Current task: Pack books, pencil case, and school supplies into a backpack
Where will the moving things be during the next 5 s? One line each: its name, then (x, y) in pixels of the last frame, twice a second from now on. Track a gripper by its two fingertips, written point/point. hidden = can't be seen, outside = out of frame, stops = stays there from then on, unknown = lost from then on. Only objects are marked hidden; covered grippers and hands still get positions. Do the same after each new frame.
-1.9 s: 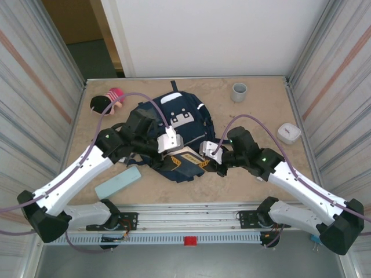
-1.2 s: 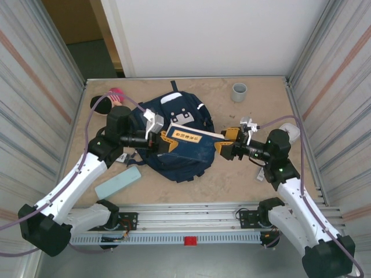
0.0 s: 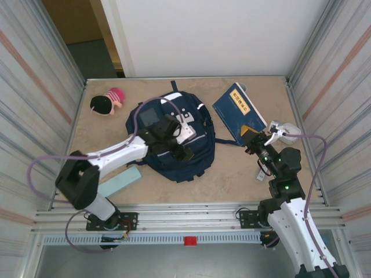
dark blue book with yellow label: (239, 114) (239, 120) (248, 127) (228, 140) hidden hidden hidden hidden hidden hidden hidden
robot's left gripper: (181, 139)/(191, 153) (186, 139)/(196, 151) (189, 132)/(189, 132) (185, 114)/(186, 114) (183, 111)/(183, 111) (183, 111)/(183, 111) (184, 107)/(184, 107) (183, 105)/(183, 105) (182, 108)/(182, 108) (194, 138)/(197, 141) (169, 125)/(183, 130)
robot's right gripper: (245, 124)/(247, 124) (245, 129)/(246, 129) (253, 133)/(254, 134) (235, 144)/(236, 145) (210, 147)/(211, 148) (197, 137)/(198, 138) (180, 126)/(181, 127) (179, 129)/(184, 137) (198, 133)/(206, 143) (214, 141)/(228, 143) (198, 163)/(210, 151)

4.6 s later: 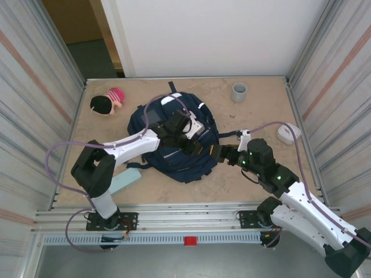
navy blue backpack: (176, 137) (176, 136) (176, 136) (181, 129) (182, 126) (182, 126) (182, 128) (182, 131) (182, 133) stops
robot's left gripper: (194, 142)/(200, 148) (160, 123)/(175, 127) (139, 143)/(154, 141) (142, 145)/(155, 142) (146, 155)/(155, 155) (159, 149)/(160, 150) (167, 151)/(167, 152) (180, 159)/(180, 160) (180, 173)/(180, 173) (187, 178)/(187, 179) (203, 178)/(207, 183)
robot's right gripper: (213, 145)/(227, 145) (192, 169)/(202, 154) (185, 172)/(186, 170) (204, 142)/(205, 141) (205, 139)/(206, 138) (204, 139)/(205, 138) (206, 141)/(207, 140) (201, 153)/(204, 148) (212, 154)/(225, 158) (215, 163)/(220, 167) (215, 159)/(221, 164)

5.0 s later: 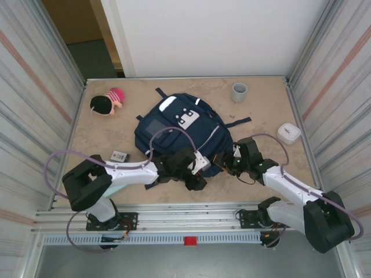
navy blue backpack: (183, 134) (184, 134) (184, 135) (185, 136) (187, 137) (187, 137) (187, 136) (185, 136) (187, 138) (190, 140) (192, 142)
robot's left gripper: (202, 178)/(207, 183) (179, 156)/(186, 172) (185, 164)/(186, 175) (194, 170)/(194, 170) (197, 172)/(197, 173) (197, 172)/(197, 172) (197, 171)/(197, 171) (190, 166)/(190, 166) (170, 152)/(180, 161) (148, 154)/(161, 153) (153, 130)/(165, 128)
robot's right gripper: (215, 159)/(221, 164) (219, 152)/(228, 155) (214, 165)/(222, 167) (210, 174)/(217, 176) (205, 170)/(211, 172) (202, 169)/(208, 172) (204, 169)/(204, 169) (222, 164)/(223, 164) (220, 171)/(221, 171) (206, 180)/(207, 180) (187, 177)/(187, 177)

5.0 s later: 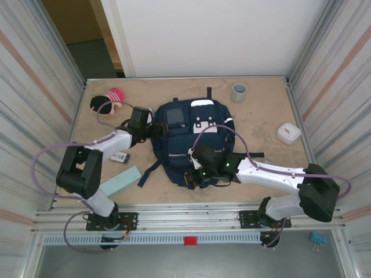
navy blue backpack: (192, 142) (191, 142) (191, 142) (190, 142) (185, 143) (185, 144) (185, 144) (187, 144) (187, 144) (185, 144) (183, 145)
robot's left gripper: (153, 130)/(165, 128) (157, 164)/(166, 157) (167, 171)/(172, 162) (165, 167)/(165, 166) (151, 164)/(151, 164) (154, 151)/(168, 152) (181, 159)/(187, 172) (189, 167)/(189, 168) (190, 168)/(191, 169) (185, 163)/(185, 164) (172, 157)/(178, 170)
robot's right gripper: (187, 177)/(188, 177) (181, 176)/(182, 176) (179, 177)/(180, 177) (183, 176)/(184, 175) (205, 169)/(206, 169) (206, 170)/(206, 170) (206, 170)/(206, 170) (206, 171)/(206, 171) (202, 170)/(205, 169) (213, 164)/(213, 164) (216, 162)/(216, 162)

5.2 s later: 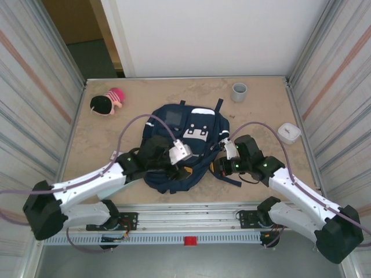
robot's left gripper: (184, 154)/(191, 169) (195, 159)/(196, 160) (184, 155)/(184, 155) (172, 142)/(182, 157) (172, 150)/(179, 167) (185, 149)/(185, 169) (190, 152)/(186, 170) (185, 154)/(185, 155) (180, 146)/(180, 146) (178, 143)/(178, 144) (177, 144)/(178, 144)
robot's right gripper: (212, 164)/(212, 164) (212, 162)/(212, 162) (219, 150)/(219, 150) (226, 139)/(235, 142) (215, 158)/(224, 160) (214, 156)/(224, 158) (215, 155)/(225, 156) (217, 150)/(227, 151) (212, 132)/(220, 133) (205, 138)/(210, 137) (205, 146)/(210, 145)

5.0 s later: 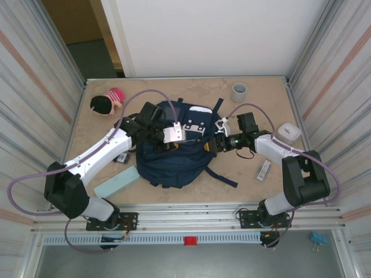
navy blue backpack: (177, 143) (177, 143) (178, 142) (183, 139) (186, 137) (186, 137) (185, 138) (184, 139) (183, 138) stops
robot's left gripper: (177, 144)/(177, 144) (177, 142)/(177, 143) (177, 140)/(177, 141) (181, 136)/(181, 137) (189, 138)/(189, 138) (190, 140)/(190, 140) (190, 143)/(190, 143) (184, 137)/(189, 144) (175, 138)/(185, 143) (176, 141)/(187, 146) (173, 141)/(184, 146)
robot's right gripper: (205, 146)/(210, 145) (206, 147)/(207, 146) (208, 143)/(209, 143) (208, 146)/(208, 146) (199, 153)/(199, 153) (202, 148)/(210, 150) (204, 139)/(209, 146) (202, 139)/(202, 140) (193, 130)/(193, 131) (192, 136)/(193, 137) (188, 131)/(189, 132)

